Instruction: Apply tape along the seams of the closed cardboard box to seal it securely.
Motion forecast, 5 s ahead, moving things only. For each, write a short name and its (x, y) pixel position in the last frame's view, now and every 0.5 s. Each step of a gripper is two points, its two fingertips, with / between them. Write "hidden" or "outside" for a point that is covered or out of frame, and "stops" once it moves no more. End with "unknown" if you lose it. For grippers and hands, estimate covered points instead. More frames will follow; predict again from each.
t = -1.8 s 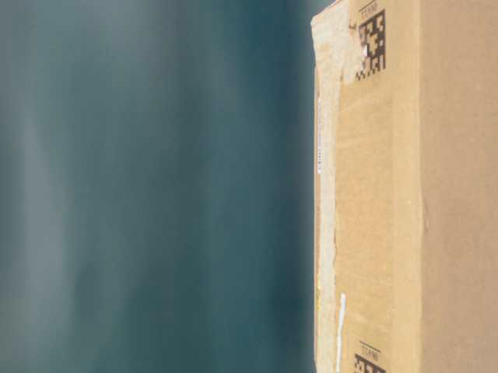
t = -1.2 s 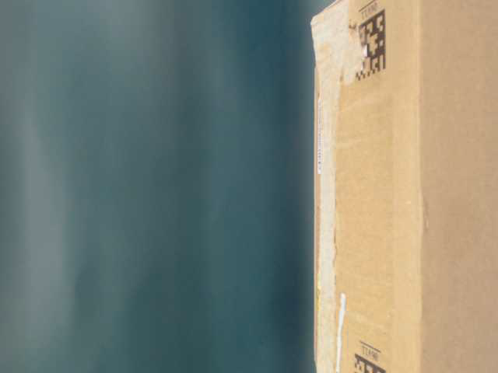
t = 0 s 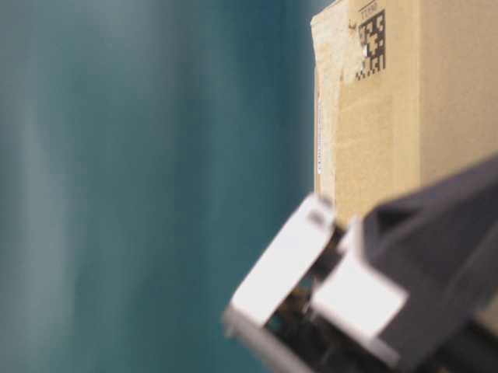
brown tape strip: hidden hidden hidden hidden hidden (288, 87) (258, 117) (287, 155) (311, 183) (331, 204) (339, 213)
left gripper: (496, 144)/(496, 152) (496, 78)/(496, 89) (496, 82)/(496, 93) (496, 108)/(496, 120) (391, 119)/(398, 128) (205, 114)/(218, 119) (200, 140)/(209, 148) (244, 193)/(252, 202) (285, 227)/(293, 238) (325, 250)/(332, 261) (342, 260)/(348, 271)

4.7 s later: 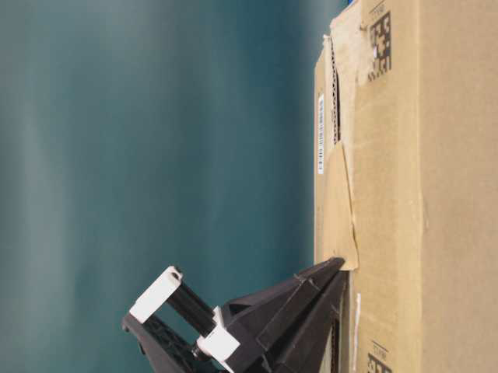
brown tape strip: (339, 213) (339, 213) (339, 213) (339, 213) (341, 215) (342, 221) (344, 233) (340, 244) (339, 264) (331, 285) (322, 294)
left gripper: (342, 260)/(348, 270) (342, 260)/(348, 271) (342, 260)/(348, 271) (343, 260)/(349, 272) (345, 262)/(351, 273) (333, 252)/(353, 280) (307, 235)/(353, 293) (303, 248)/(349, 304) (300, 269)/(346, 325) (291, 290)/(334, 342) (279, 295)/(322, 347)
right gripper: outside outside outside (311, 206)/(295, 205) (343, 204)/(326, 203) (347, 202)/(328, 201) (352, 199)/(333, 198) (350, 199)/(332, 197) (350, 198)/(332, 197) (350, 197)/(332, 196) (321, 189)/(306, 187)

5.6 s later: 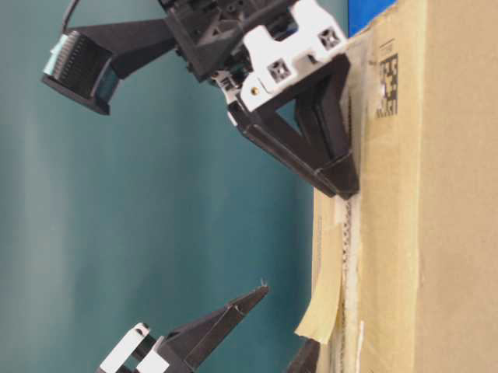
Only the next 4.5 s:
brown tape strip: (325, 288) (331, 292) (330, 291) (208, 263) (90, 237) hidden hidden hidden hidden hidden
left gripper: (267, 288)/(314, 340) (274, 294)/(320, 347) (273, 294)/(320, 347) (97, 263)/(155, 283) (34, 277)/(70, 296) outside outside outside outside outside
right gripper: (352, 196)/(334, 194) (362, 179)/(344, 179) (359, 80)/(341, 91) (188, 68)/(177, 68) (120, 54)/(110, 55) outside outside outside outside outside

